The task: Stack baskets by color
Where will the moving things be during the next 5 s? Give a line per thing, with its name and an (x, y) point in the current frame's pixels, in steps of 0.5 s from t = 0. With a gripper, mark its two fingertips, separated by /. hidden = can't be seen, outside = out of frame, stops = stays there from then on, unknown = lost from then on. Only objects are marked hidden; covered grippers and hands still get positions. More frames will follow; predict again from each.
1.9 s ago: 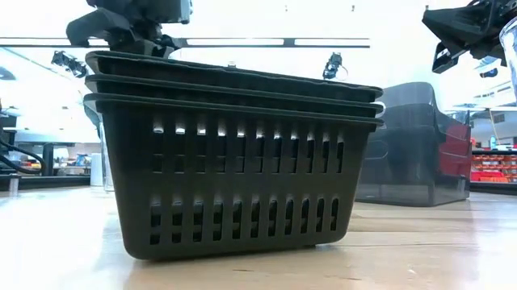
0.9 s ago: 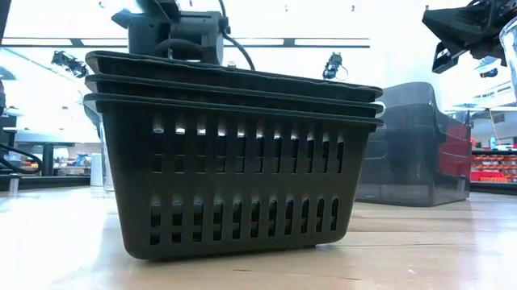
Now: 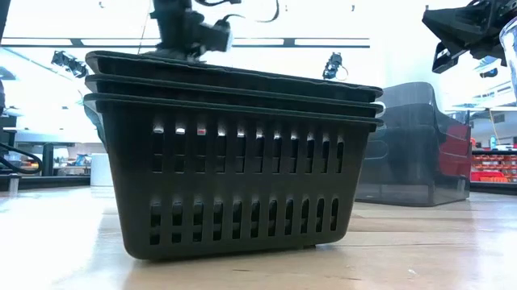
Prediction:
robot's left gripper: (193, 105)/(193, 105) (279, 66)/(279, 67) (280, 111)/(280, 111) (225, 134)/(225, 134) (225, 127)/(217, 129) (250, 82)/(242, 76) outside (236, 11)/(228, 7) (210, 38)/(208, 37) (184, 34)/(183, 33) (169, 21)/(167, 20)
robot's right gripper: (423, 16)/(422, 17) (423, 16)/(422, 17) (423, 16)/(422, 17) (423, 16)/(422, 17) (423, 16)/(422, 17) (423, 16)/(422, 17) (422, 17)/(421, 18) (423, 12)/(422, 13) outside outside (401, 13)/(399, 16)

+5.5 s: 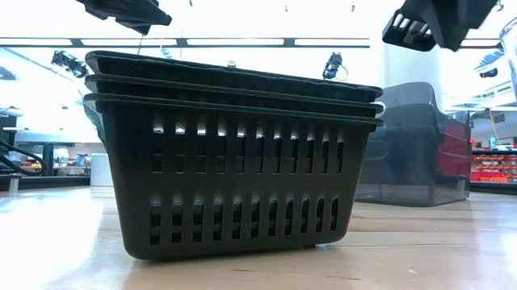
stack of black slotted baskets: (233, 157) (233, 157) (233, 157) (233, 157) (233, 157) (211, 157) (101, 159) (88, 159) (74, 160) stops
clear plastic bin: (515, 129) (515, 129) (515, 129) (512, 119) (500, 113) (471, 109) (380, 113) (372, 135) (364, 157) stops
robot's left gripper: (167, 19)/(165, 17) (166, 21)/(164, 19) (164, 25)/(162, 24) (163, 28)/(161, 26) (161, 26)/(158, 23) (160, 30)/(156, 25) (143, 21)/(134, 13) (122, 12)/outside (142, 22)/(122, 3) outside outside
robot's right gripper: (463, 26)/(445, 46) outside/(515, 110) outside/(508, 151) outside outside (498, 103)/(498, 103) (408, 110)/(408, 110) (362, 116)/(364, 118) (343, 82)/(348, 91) (365, 43)/(368, 49) (382, 43)/(384, 49)

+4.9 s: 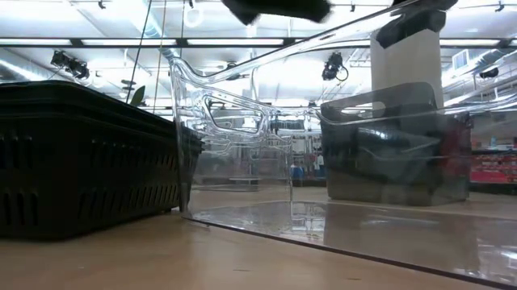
clear plastic bin: (236, 151) (236, 151) (236, 151) (236, 151) (236, 151) (236, 151) (236, 151) (236, 151) (230, 151) (226, 151) (219, 150)
clear plastic bin: (364, 157) (364, 157) (364, 157) (364, 153) (350, 94) (299, 19) (255, 43) (237, 72) (225, 98) (224, 113) (217, 123)
clear plastic bin: (236, 162) (236, 162) (236, 162) (236, 162) (236, 162) (236, 162) (236, 162) (236, 162) (229, 162) (225, 162) (218, 162)
robot's left gripper: (309, 9)/outside outside (342, 48)/(327, 13) (288, 147)/(281, 147) (255, 83)/(253, 83) outside (272, 21)/(273, 20) (266, 51)/(267, 50) (261, 73)/(262, 72) (258, 103)/(261, 102) (232, 114)/(242, 112)
robot's right gripper: (377, 41)/(380, 47) (394, 36)/(395, 44) (400, 2)/(395, 9) (409, 22)/(407, 24) stops

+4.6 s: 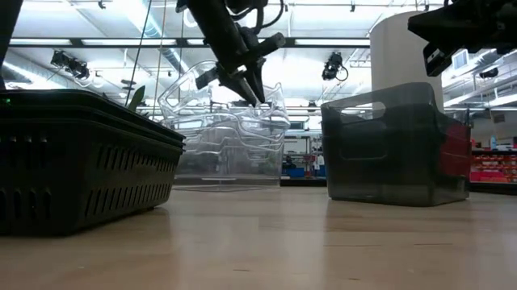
clear plastic bin: (225, 151) (217, 150) (209, 149) stops
clear plastic bin: (224, 115) (215, 125) (207, 134) (203, 137) stops
clear plastic bin: (225, 162) (217, 162) (209, 161) stops
robot's left gripper: (257, 104)/(263, 102) (230, 115)/(237, 114) (217, 120)/(218, 120) (215, 104)/(229, 103) (269, 48)/(270, 50) (255, 75)/(251, 74) (185, 12)/(183, 11) outside outside (109, 6)/(105, 2) (104, 8)/(100, 4)
robot's right gripper: (408, 22)/(407, 25) (408, 22)/(407, 25) (408, 22)/(407, 25) (408, 22)/(407, 25) (408, 22)/(407, 25) (408, 22)/(407, 25) (409, 43)/(408, 45) stops

